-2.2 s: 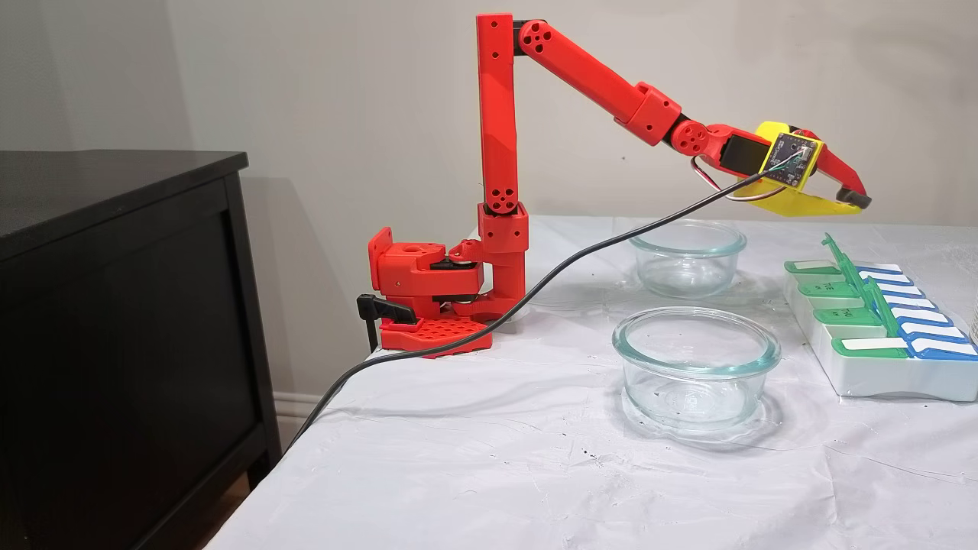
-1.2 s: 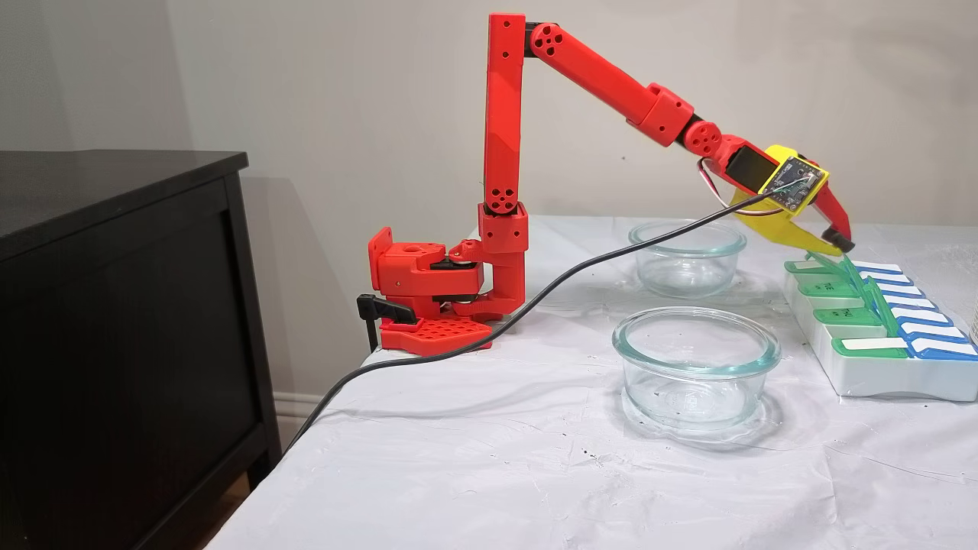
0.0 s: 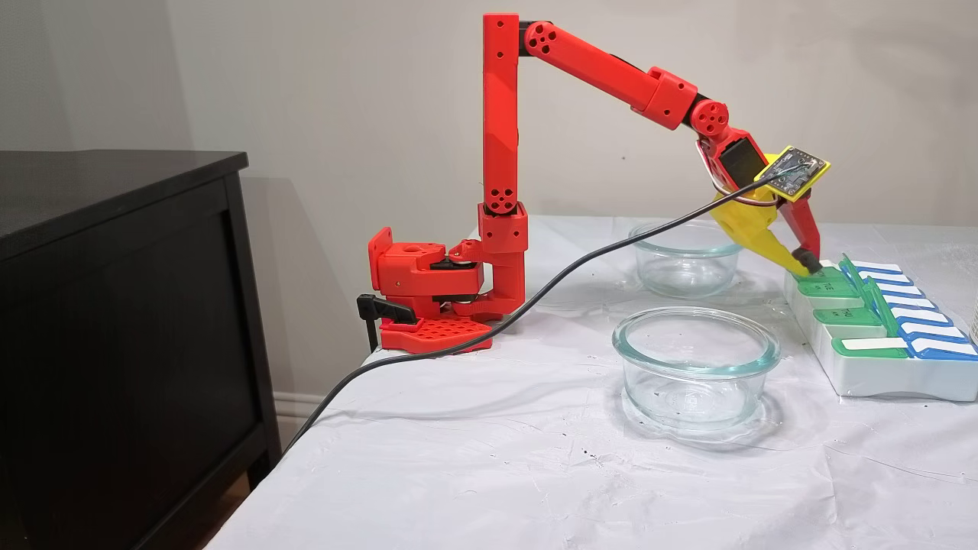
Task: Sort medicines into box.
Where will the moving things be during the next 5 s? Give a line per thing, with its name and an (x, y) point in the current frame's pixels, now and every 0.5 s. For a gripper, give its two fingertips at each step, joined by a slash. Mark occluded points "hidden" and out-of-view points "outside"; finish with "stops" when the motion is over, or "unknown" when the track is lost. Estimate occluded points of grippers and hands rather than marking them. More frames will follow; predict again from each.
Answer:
green pill box lid: (853, 277) (853, 277) (853, 277) (853, 277) (853, 277) (853, 277) (853, 277) (843, 282) (836, 292) stops
red and yellow gripper: (808, 277)/(818, 270) (804, 280)/(813, 273) (840, 255)/(850, 248) (866, 240)/(877, 233) (868, 241)/(879, 234) (868, 244)/(879, 236) (868, 246)/(879, 238) (849, 271)/(858, 264) (840, 285)/(851, 280) stops

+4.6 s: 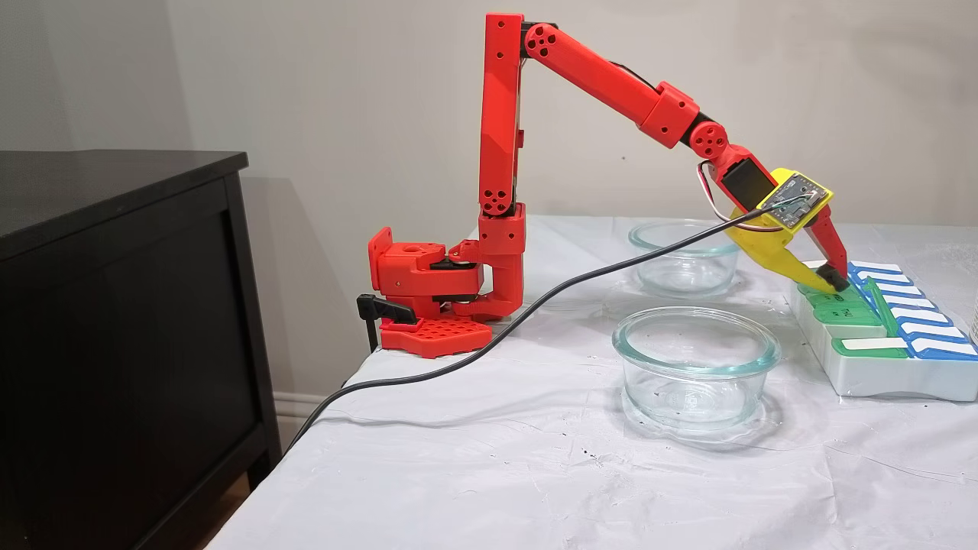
green pill box lid: (882, 307) (882, 307) (882, 307) (882, 307) (882, 307) (882, 307) (882, 307) (882, 307) (882, 307) (874, 311) (859, 320)
red and yellow gripper: (836, 292)/(845, 286) (845, 292)/(854, 287) (859, 292)/(866, 284) (851, 307)/(860, 301) (843, 301)/(852, 295) (835, 294)/(844, 288) (846, 281)/(855, 274) (869, 264)/(878, 255) (890, 271)/(899, 262) (892, 295)/(902, 287) (876, 316)/(886, 309)

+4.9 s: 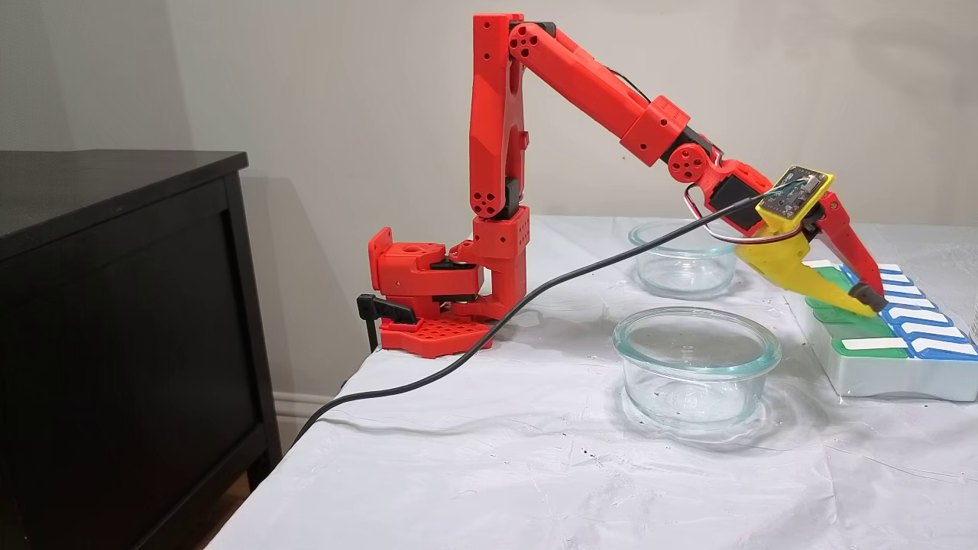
red and yellow gripper: (874, 315)/(883, 307) (886, 322)/(895, 315) (879, 324)/(888, 316) (853, 324)/(863, 315) (817, 341)/(828, 333) (743, 347)/(754, 340) (663, 319)/(674, 312) (618, 314)/(629, 308) (596, 325)/(607, 321) stops

